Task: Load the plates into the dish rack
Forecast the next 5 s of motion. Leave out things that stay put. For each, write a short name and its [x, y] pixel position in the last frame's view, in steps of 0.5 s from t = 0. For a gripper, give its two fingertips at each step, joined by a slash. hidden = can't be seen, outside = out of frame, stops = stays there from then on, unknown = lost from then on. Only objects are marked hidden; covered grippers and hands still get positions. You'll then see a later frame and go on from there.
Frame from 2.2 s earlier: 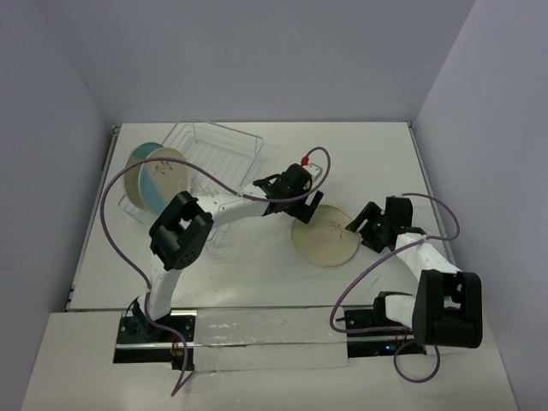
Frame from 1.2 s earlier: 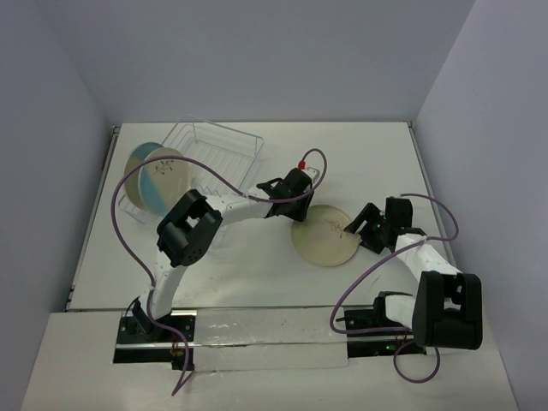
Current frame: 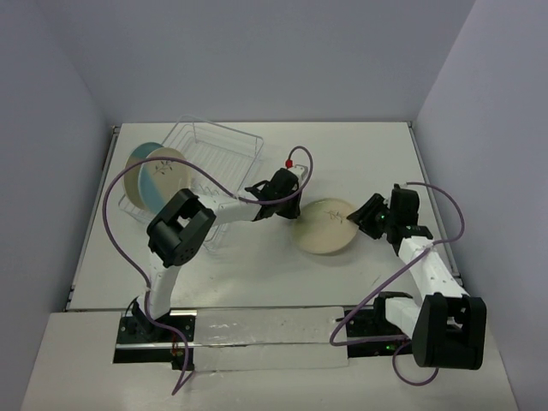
green and cream plate: [326, 226] [325, 223] [334, 209] [325, 183] [312, 170] [308, 169] [304, 164] [283, 164] [240, 157] [206, 134] [183, 145]
robot's left gripper: [299, 215]/[299, 215] [301, 218]/[301, 218] [298, 217]/[300, 217] [274, 154]/[296, 168] [275, 169]/[290, 182] [285, 187]/[286, 188] [280, 176]/[282, 178] [264, 161]/[266, 162] [233, 134]/[237, 135] [194, 113]/[198, 114] [176, 123]/[180, 124]
robot's right gripper: [347, 216]/[355, 224] [336, 212]/[338, 215] [341, 208]/[343, 211] [342, 170]/[344, 171] [327, 159]/[328, 159] [325, 162]/[326, 160] [320, 152]/[327, 150] [322, 146]/[336, 147] [337, 139]/[354, 144] [340, 145]/[359, 149] [356, 150]/[377, 156]

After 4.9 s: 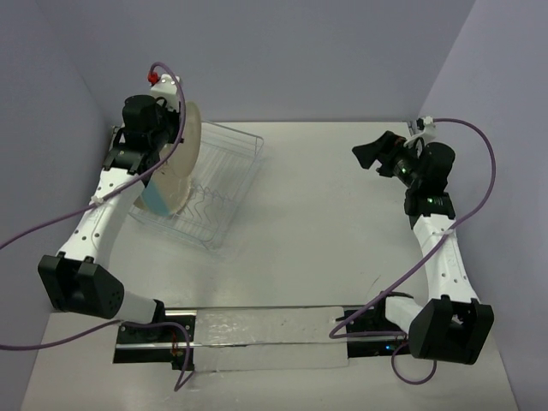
green and cream plate: [183, 141] [181, 160] [178, 170] [179, 173] [184, 177] [192, 178] [198, 179] [200, 182] [197, 186] stops
blue and cream plate: [165, 182] [165, 182] [165, 182] [166, 182] [168, 183] [173, 183] [176, 183] [178, 184] [178, 184] [175, 184] [173, 183]
white wire dish rack: [194, 182] [194, 182] [194, 182] [195, 182] [198, 182] [202, 182] stops
robot's left gripper: [177, 120]/[181, 121] [177, 141]/[181, 142] [175, 150]/[179, 151] [176, 153]/[180, 154] [180, 156]/[184, 157] [191, 160]/[195, 160] [194, 162]/[198, 162] [196, 166]/[200, 167] [184, 175]/[205, 176] [153, 147]/[186, 142] [98, 159]/[126, 138]
robot's right gripper: [354, 148]/[375, 153] [357, 152]/[378, 159] [356, 156]/[377, 162] [356, 157]/[376, 164] [356, 157]/[376, 165] [357, 158]/[376, 165] [357, 158]/[377, 166] [357, 158]/[377, 166] [355, 159]/[374, 167] [356, 159]/[376, 167] [377, 163]/[399, 177]

